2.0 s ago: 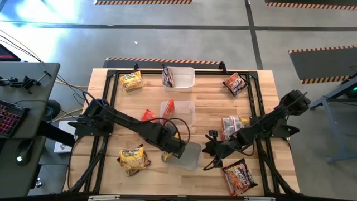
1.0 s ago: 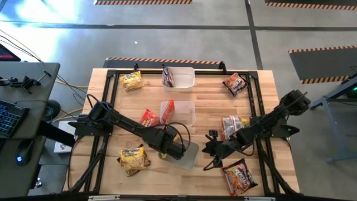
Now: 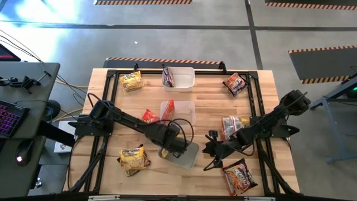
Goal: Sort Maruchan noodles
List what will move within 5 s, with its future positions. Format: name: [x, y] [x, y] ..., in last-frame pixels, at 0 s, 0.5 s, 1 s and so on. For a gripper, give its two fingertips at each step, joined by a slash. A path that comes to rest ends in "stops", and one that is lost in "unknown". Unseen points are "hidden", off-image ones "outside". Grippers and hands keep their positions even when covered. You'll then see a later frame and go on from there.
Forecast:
yellow noodle packet: [168, 144] [167, 143] [167, 143] [167, 143] [167, 143] [167, 143] [167, 143] [165, 149] stops
robot's left gripper: [167, 141]/[171, 145] [162, 137]/[166, 141] [167, 133]/[169, 137] [179, 139]/[179, 140] [171, 139]/[171, 139] [156, 138]/[156, 138] [152, 135]/[152, 135] [155, 134]/[155, 134] [160, 139]/[160, 139] [161, 141]/[161, 141] [160, 144]/[160, 144]
robot's right gripper: [203, 152]/[203, 152] [203, 152]/[203, 152] [202, 150]/[202, 150] [203, 150]/[203, 150] [200, 142]/[200, 142] [190, 132]/[190, 132] [178, 129]/[178, 129] [172, 138]/[172, 138] [194, 148]/[194, 148] [198, 149]/[198, 149] [196, 141]/[196, 141]

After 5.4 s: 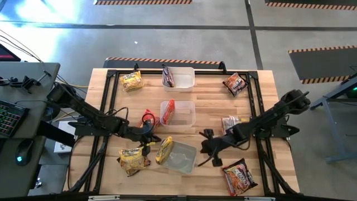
yellow noodle packet: [164, 150] [164, 150] [164, 151] [164, 151] [167, 151] [174, 152] [180, 152] stops
robot's left gripper: [161, 141]/[161, 141] [161, 142]/[161, 142] [160, 146]/[160, 146] [158, 130]/[158, 130] [157, 124]/[157, 124] [157, 128]/[157, 128] [159, 128]/[159, 128] [163, 124]/[163, 124] [162, 123]/[162, 123] [161, 124]/[161, 124] [167, 130]/[167, 130]
robot's right gripper: [201, 152]/[201, 152] [196, 149]/[196, 149] [203, 140]/[203, 140] [221, 136]/[223, 132] [220, 137]/[226, 130] [224, 135]/[227, 131] [224, 134]/[224, 133] [225, 131]/[225, 130] [192, 150]/[191, 147] [191, 153]/[187, 147] [197, 145]/[197, 144]

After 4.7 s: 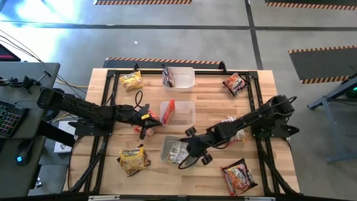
red noodle packet: [168, 112] [168, 112] [168, 112] [168, 112] [168, 112] [171, 113] [176, 116] stops
robot's left gripper: [162, 125]/[162, 125] [172, 136]/[172, 136] [182, 155]/[181, 159] [189, 150]/[191, 157] [187, 150]/[189, 157] [186, 150]/[188, 157] [185, 152]/[186, 158] [182, 150]/[182, 151] [180, 157]/[180, 161] [179, 154]/[180, 161] [178, 155]/[178, 155]
robot's right gripper: [191, 152]/[188, 147] [198, 147]/[198, 147] [200, 144]/[200, 144] [203, 147]/[203, 147] stops

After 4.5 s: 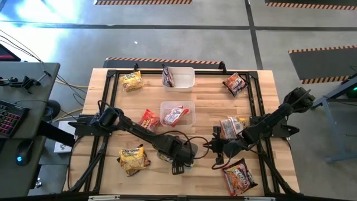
yellow noodle packet: [173, 151] [173, 151] [173, 151] [173, 151] [172, 151] [173, 149] [175, 146] [172, 145] [168, 144] [165, 150] [161, 151]
robot's left gripper: [179, 154]/[180, 161] [178, 155]/[178, 155] [181, 160]/[179, 165] [184, 156]/[181, 163] [181, 158]/[179, 162] [182, 155]/[182, 155] [182, 148]/[182, 148] [173, 142]/[173, 142] [166, 143]/[166, 143] [164, 148]/[164, 148] [160, 151]/[160, 151]
robot's right gripper: [203, 145]/[203, 145] [203, 145]/[203, 145] [203, 145]/[203, 145] [203, 146]/[203, 145] [203, 145]/[203, 145] [203, 145]/[203, 145] [198, 143]/[198, 141] [196, 141]/[196, 135] [194, 147]/[193, 141] [186, 154]/[186, 154] [187, 159]/[187, 158]

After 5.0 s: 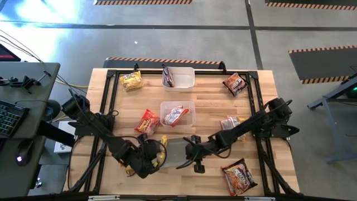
yellow noodle packet: [161, 151] [158, 153] [158, 154] [159, 153] [159, 153] [160, 153] [161, 154] [161, 154] [165, 154] [178, 154] [181, 154]
robot's left gripper: [160, 151]/[160, 151] [157, 153]/[157, 153] [155, 155]/[156, 157] [151, 154]/[153, 159] [146, 149]/[147, 151] [155, 143]/[155, 143] [158, 140]/[158, 140] [159, 140]/[159, 140] [158, 141]/[158, 141] [157, 139]/[157, 139] [166, 136]/[166, 136]
robot's right gripper: [187, 159]/[187, 158] [184, 155]/[184, 155] [184, 154]/[184, 154] [177, 152]/[177, 152] [166, 148]/[166, 148] [164, 144]/[164, 144] [162, 144]/[162, 144] [166, 146]/[166, 146] [188, 152]/[188, 152] [190, 161]/[190, 161] [192, 156]/[192, 156]

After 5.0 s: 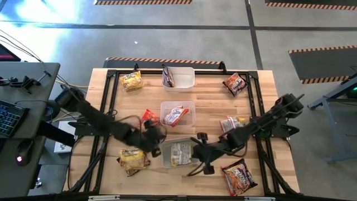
red noodle packet: [176, 116] [176, 116] [176, 116] [176, 116] [176, 116] [176, 116] [176, 116] [175, 115] [177, 114] [176, 108] [176, 111]
robot's left gripper: [166, 136]/[166, 136] [178, 117]/[179, 122] [179, 113]/[182, 120] [178, 109]/[181, 115] [175, 103]/[176, 105] [180, 117]/[183, 122] [175, 115]/[180, 120] [175, 115]/[179, 120] [176, 114]/[177, 114] [175, 107]/[175, 107] [175, 110]/[175, 110]
robot's right gripper: [192, 156]/[192, 156] [191, 149]/[191, 149] [197, 136]/[197, 136] [206, 99]/[206, 99] [206, 86]/[206, 86] [204, 88]/[204, 88] [204, 94]/[204, 94] [204, 93]/[204, 93] [204, 91]/[204, 91] [204, 89]/[204, 89] [204, 93]/[204, 93]

